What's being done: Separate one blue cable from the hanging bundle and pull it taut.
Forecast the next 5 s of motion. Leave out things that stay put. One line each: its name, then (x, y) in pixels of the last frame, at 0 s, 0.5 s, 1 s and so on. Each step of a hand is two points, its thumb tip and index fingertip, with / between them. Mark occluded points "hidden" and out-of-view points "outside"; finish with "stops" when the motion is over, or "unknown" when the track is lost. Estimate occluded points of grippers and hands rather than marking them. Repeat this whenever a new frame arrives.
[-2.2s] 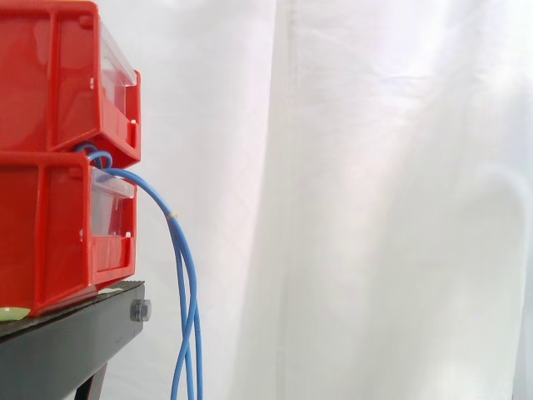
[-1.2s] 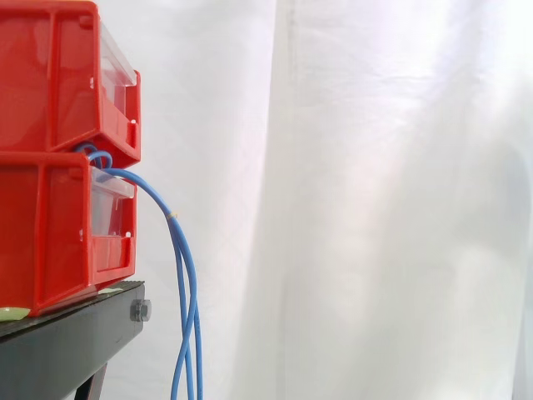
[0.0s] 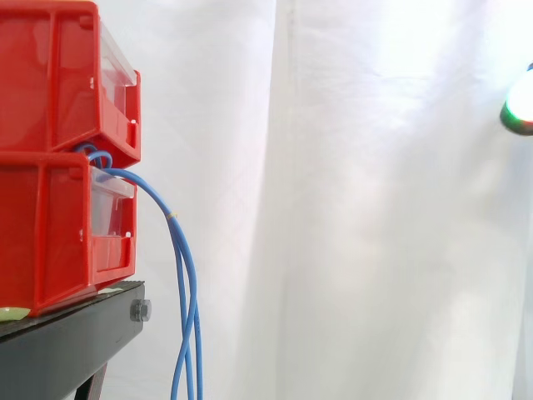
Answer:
five-fingered robot hand: (531, 0)/(516, 119) (502, 0)/(446, 117) (462, 16)/(404, 160) (393, 75)/(339, 238) (319, 136)/(273, 295) (273, 152)/(229, 312) (252, 170)/(207, 332) (241, 187)/(193, 354) (231, 202)/(181, 373) (229, 193)/(176, 370) (219, 164)/(161, 357)

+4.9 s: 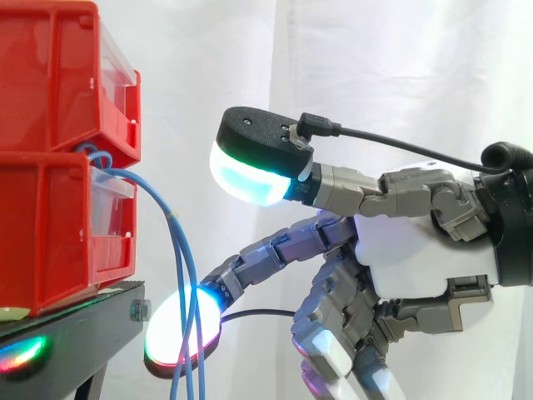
blue cable: (177, 248) (173, 248) (175, 248) (177, 248) (184, 248) (189, 247) (192, 246) (191, 245) (196, 242) (196, 242) (189, 243)
blue cable: (185, 248) (184, 248) (191, 248) (197, 247) (203, 246) (207, 245) (204, 246) (194, 248) (198, 248) (197, 248) (189, 248)
blue cable: (185, 248) (184, 248) (192, 246) (200, 244) (205, 243) (207, 242) (207, 241) (207, 241) (214, 239) (211, 239) (202, 240)
five-fingered robot hand: (220, 167)/(163, 357) (216, 150)/(150, 359) (222, 152)/(146, 376) (228, 154)/(143, 391) (232, 152)/(146, 373) (236, 149)/(149, 348) (240, 147)/(156, 329) (242, 145)/(168, 325) (243, 129)/(174, 308) (242, 116)/(170, 297) (237, 98)/(161, 282)

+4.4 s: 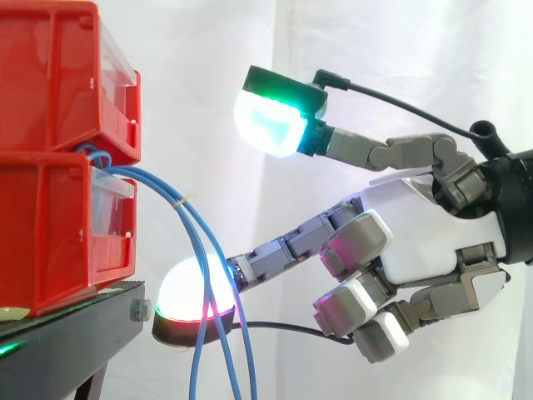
blue cable: (197, 242) (190, 243) (183, 244) (184, 241) (188, 236) (191, 232) (204, 228) (204, 228) (208, 229) (209, 230) (242, 212)
blue cable: (199, 248) (190, 248) (182, 248) (183, 245) (186, 241) (187, 237) (198, 233) (199, 233) (204, 233) (205, 235) (240, 218)
blue cable: (212, 238) (204, 239) (196, 241) (201, 237) (209, 233) (214, 228) (222, 224) (222, 225) (222, 226) (223, 227) (247, 213)
five-fingered robot hand: (243, 119)/(172, 300) (238, 101)/(163, 285) (233, 84)/(153, 270) (231, 69)/(145, 255) (230, 55)/(137, 240) (227, 40)/(128, 229) (223, 34)/(136, 228) (225, 39)/(140, 233) (227, 47)/(145, 237) (228, 51)/(147, 241) (223, 79)/(179, 206)

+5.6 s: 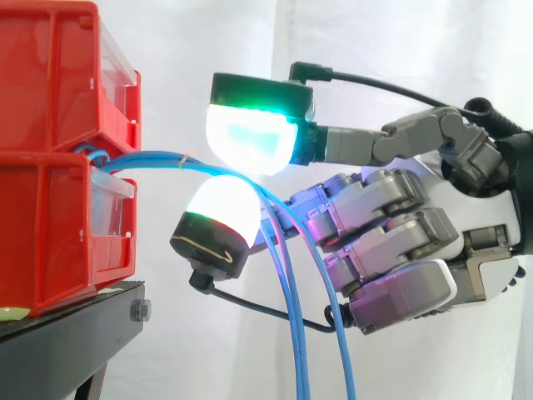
blue cable: (261, 197) (261, 226) (268, 208) (263, 192) (257, 182) (265, 188) (278, 197) (265, 193) (261, 195) (273, 218) (306, 253)
blue cable: (263, 201) (252, 225) (257, 205) (259, 194) (231, 210) (189, 245) (191, 245) (191, 245) (191, 246) (189, 247) (185, 248)
blue cable: (279, 203) (267, 227) (272, 208) (280, 200) (282, 195) (237, 211) (184, 238) (201, 234) (195, 232) (189, 233) (185, 239)
five-fingered robot hand: (219, 139)/(212, 188) (245, 207)/(251, 247) (240, 181)/(246, 217) (238, 169)/(244, 201) (237, 163)/(243, 192) (239, 169)/(243, 192) (246, 166)/(245, 196) (253, 147)/(249, 206) (247, 168)/(250, 207) (262, 202)/(270, 231) (307, 238)/(318, 268)

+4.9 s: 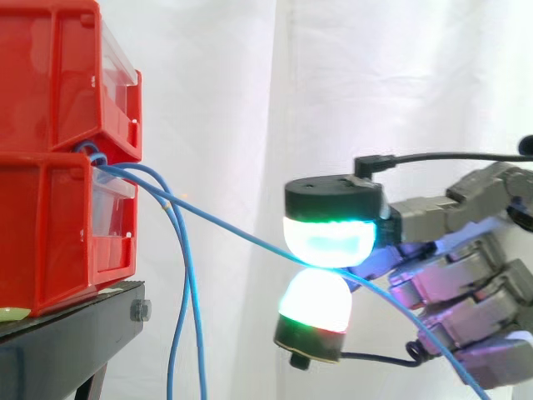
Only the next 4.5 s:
blue cable: (301, 262) (326, 217) (316, 203) (316, 207) (315, 158) (305, 106) stops
five-fingered robot hand: (297, 247)/(310, 277) (347, 204)/(353, 234) (386, 200)/(396, 228) (402, 209)/(414, 236) (377, 170)/(382, 198) (350, 121)/(353, 153) stops

